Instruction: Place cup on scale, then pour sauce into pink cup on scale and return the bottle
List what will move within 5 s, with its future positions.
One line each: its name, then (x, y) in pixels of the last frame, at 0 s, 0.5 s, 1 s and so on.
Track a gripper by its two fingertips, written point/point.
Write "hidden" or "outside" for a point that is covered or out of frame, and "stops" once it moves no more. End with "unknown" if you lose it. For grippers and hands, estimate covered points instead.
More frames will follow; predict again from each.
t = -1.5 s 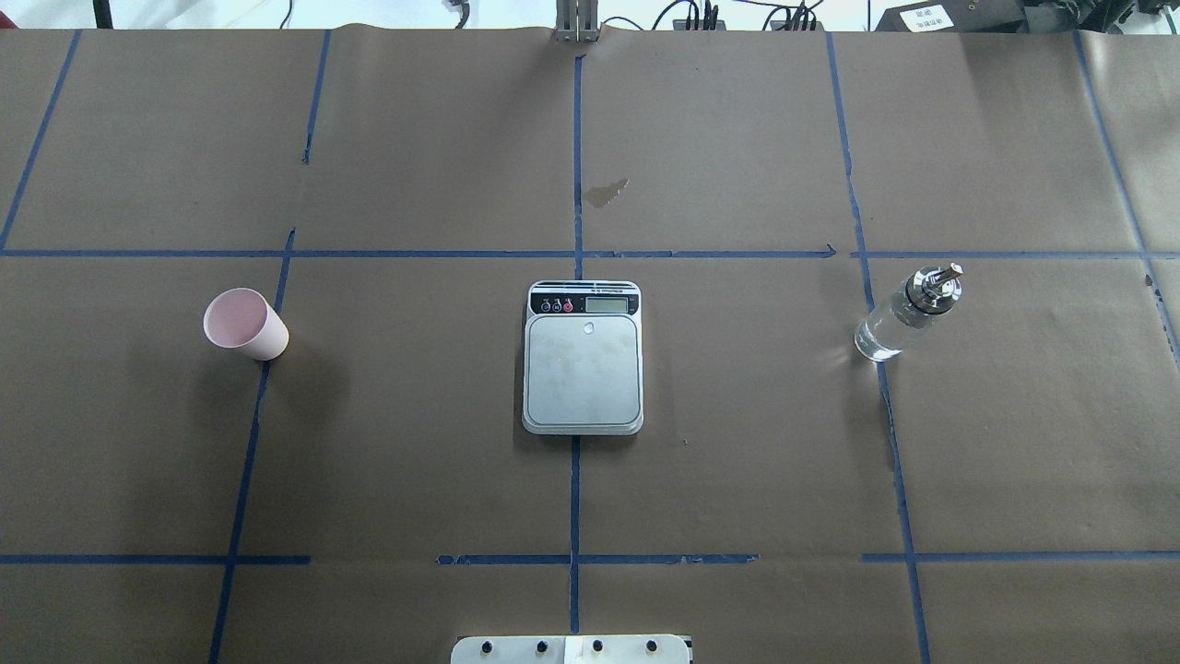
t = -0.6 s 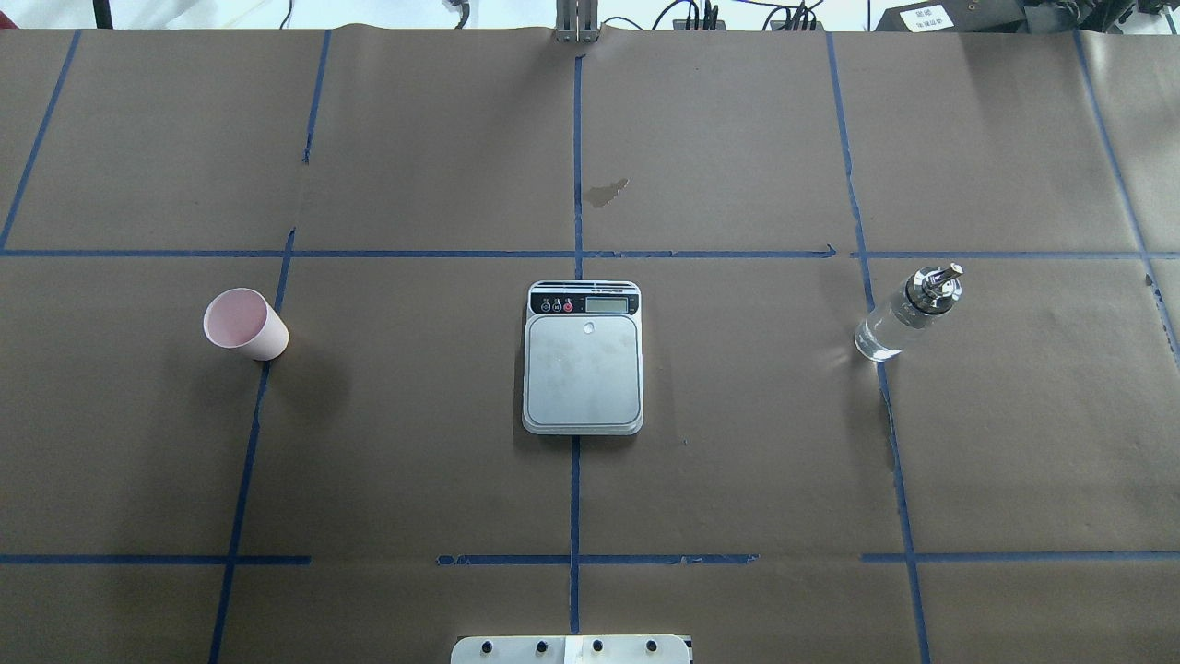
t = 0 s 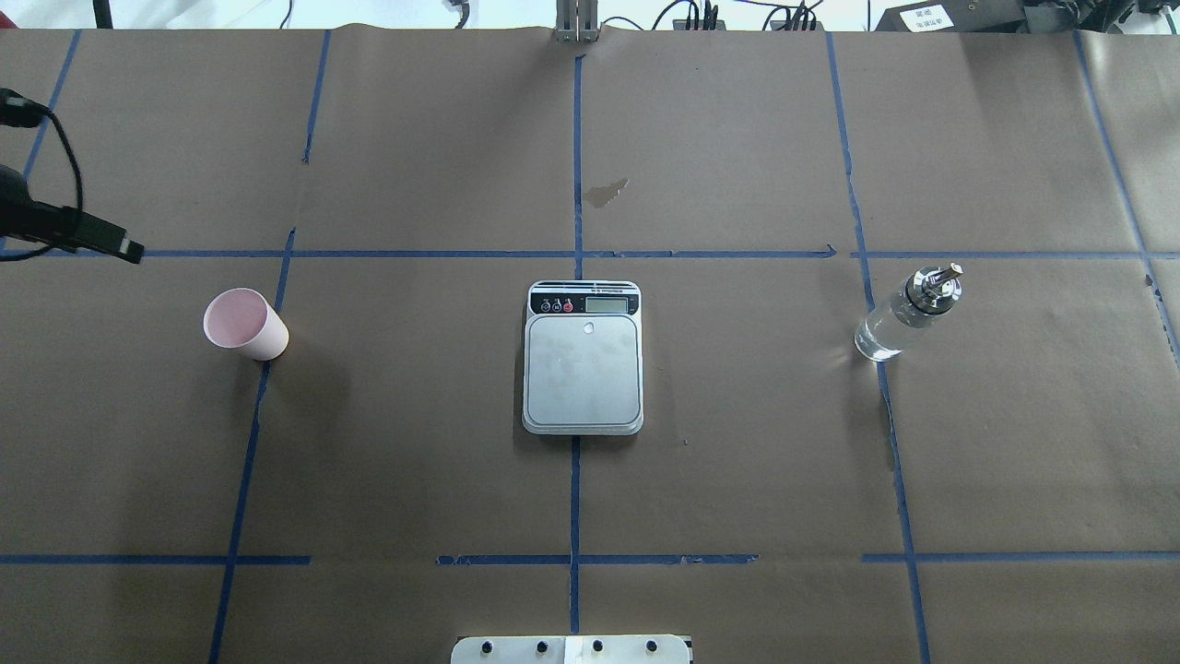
pink cup: (245, 325) (245, 325) (245, 325) (270, 310) (319, 282) (436, 254) (554, 311) (588, 341) stops
robot's left gripper: (74, 243)/(133, 254) (159, 288)/(221, 294) (173, 311)/(233, 316) (212, 332)/(250, 336) (282, 302)/(284, 303) (418, 253)/(421, 252) (526, 326)/(529, 325) (563, 349)/(566, 348) (561, 353)/(563, 353) (524, 359)/(564, 350) (519, 323)/(577, 309)
robot's right gripper: outside outside outside outside outside (1156, 246)/outside (1107, 248)/(1159, 233) (1094, 252)/(1144, 238) (1088, 259)/(1135, 246) (1066, 263)/(1111, 251) (1043, 288)/(1088, 275)

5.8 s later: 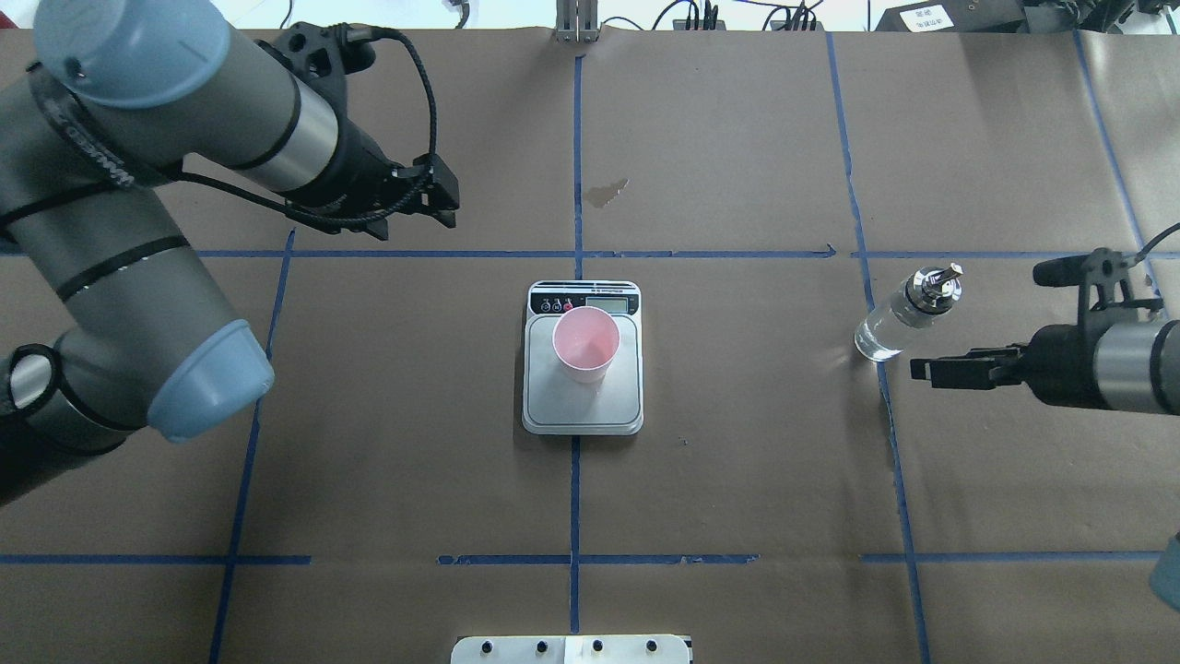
clear glass bottle with metal spout: (907, 314) (907, 314) (907, 314) (907, 314) (907, 314) (907, 314) (907, 314) (907, 313) (900, 305) (883, 291) (857, 279)
robot's left gripper: (390, 230)/(452, 219) (301, 188)/(363, 185) (207, 160)/(269, 170) (125, 124)/(187, 147) (109, 115)/(172, 138) stops
robot's right gripper: (914, 368)/(970, 357) (871, 387)/(935, 375) (860, 363)/(930, 351) (885, 329)/(956, 329) (864, 319)/(933, 322) (861, 321)/(930, 322) (864, 322)/(933, 322) (868, 315)/(933, 316) (862, 303)/(911, 301) (850, 288)/(900, 278) (828, 278)/(878, 262)

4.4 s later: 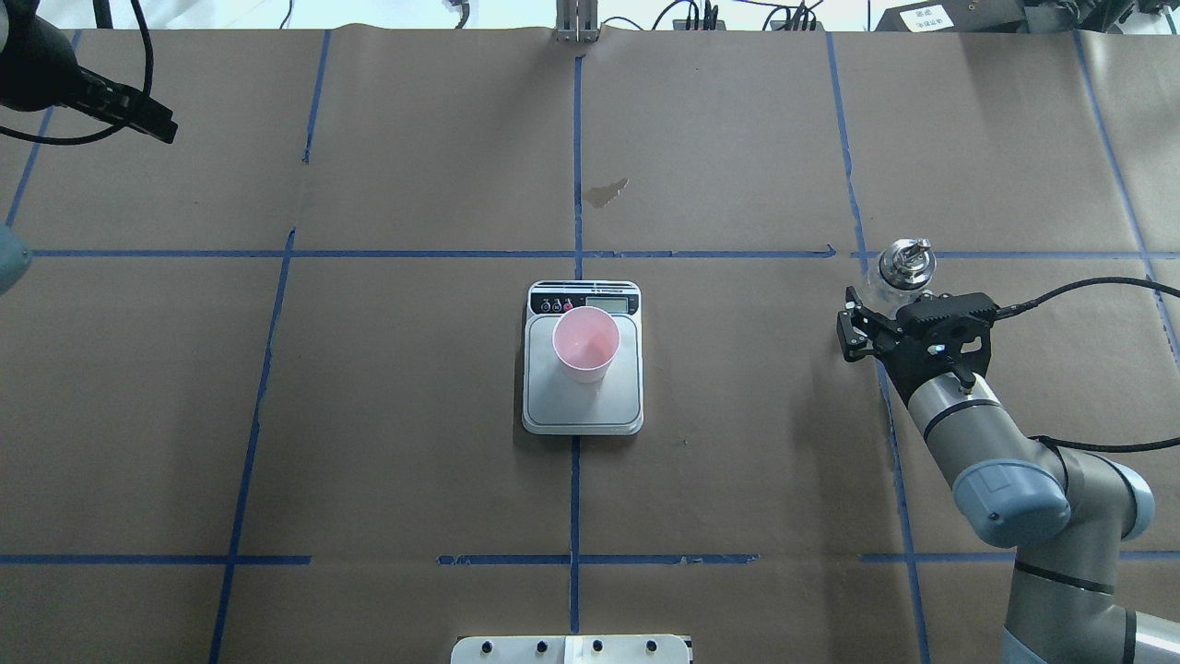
clear glass bottle with metal spout: (887, 293) (862, 282) (822, 265) (778, 244) (736, 252) (708, 278) (708, 277) (709, 274) (716, 266) (724, 262) (734, 261)
robot's left gripper: (105, 111)/(168, 133) (105, 111)/(168, 133) (105, 111)/(168, 133) (104, 112)/(168, 134) (103, 113)/(166, 135) (101, 114)/(165, 136) (104, 133)/(166, 154) (106, 139)/(168, 159) (105, 142)/(168, 162) (110, 148)/(172, 167) (112, 149)/(174, 168)
robot's right gripper: (852, 290)/(901, 281) (831, 278)/(881, 263) (803, 267)/(850, 244) (772, 251)/(812, 223) (743, 259)/(771, 226) (716, 284)/(739, 250) (720, 290)/(735, 255) (725, 277)/(733, 241) (735, 267)/(737, 231) (742, 263)/(742, 227) (749, 263)/(752, 226)

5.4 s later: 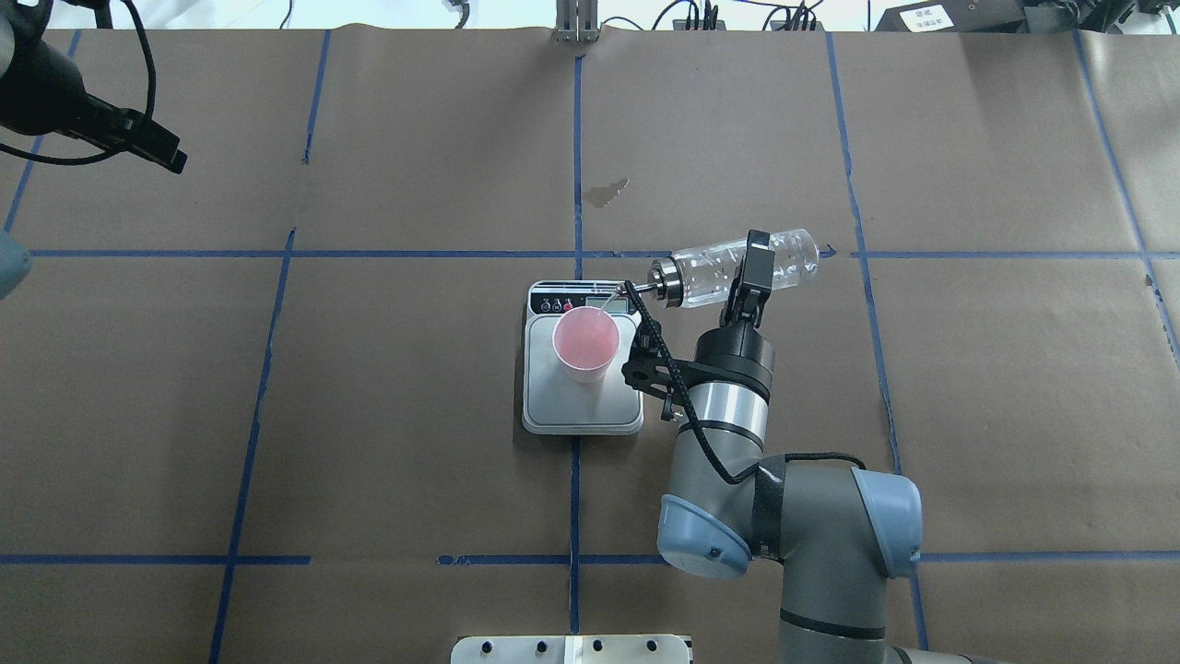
clear glass bottle with metal spout: (736, 267) (721, 292) (753, 300) (850, 286) (873, 295) (893, 304) (893, 313) (887, 322) (882, 331) (879, 339) (878, 341)
robot's left gripper: (117, 144)/(179, 163) (119, 137)/(181, 157) (127, 123)/(191, 142) (135, 110)/(200, 127) (134, 111)/(199, 129) (108, 130)/(173, 147) (26, 125)/(90, 145) outside/(46, 159) stops
robot's right gripper: (743, 273)/(757, 238) (718, 299)/(756, 271) (737, 298)/(790, 284) (820, 289)/(873, 285) (854, 293)/(905, 295) (860, 303)/(910, 306) (855, 314)/(905, 317) (850, 322)/(899, 325) (845, 329)/(895, 331) (829, 343)/(900, 345) (837, 392)/(908, 390)

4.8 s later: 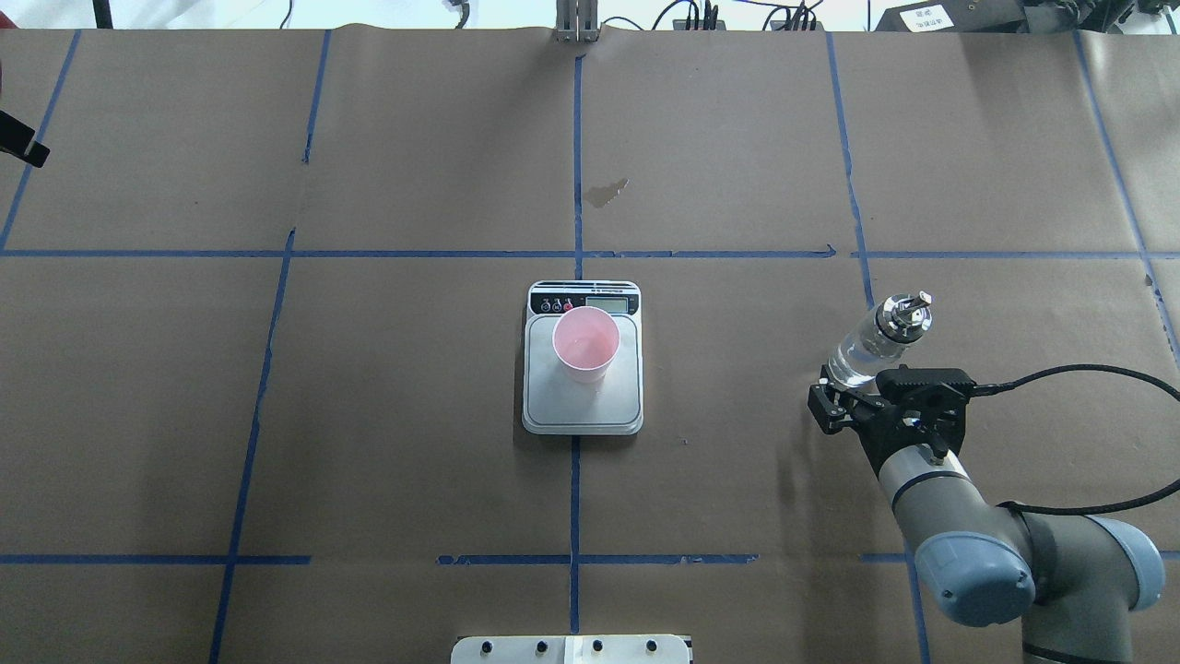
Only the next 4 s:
robot's left gripper: outside/(38, 158) outside/(38, 159) outside/(37, 161) outside outside outside outside outside outside
robot's right gripper: (829, 372)/(899, 371) (846, 428)/(916, 424) (895, 455)/(967, 450) (995, 411)/(1069, 403) (1142, 322)/outside outside outside outside outside

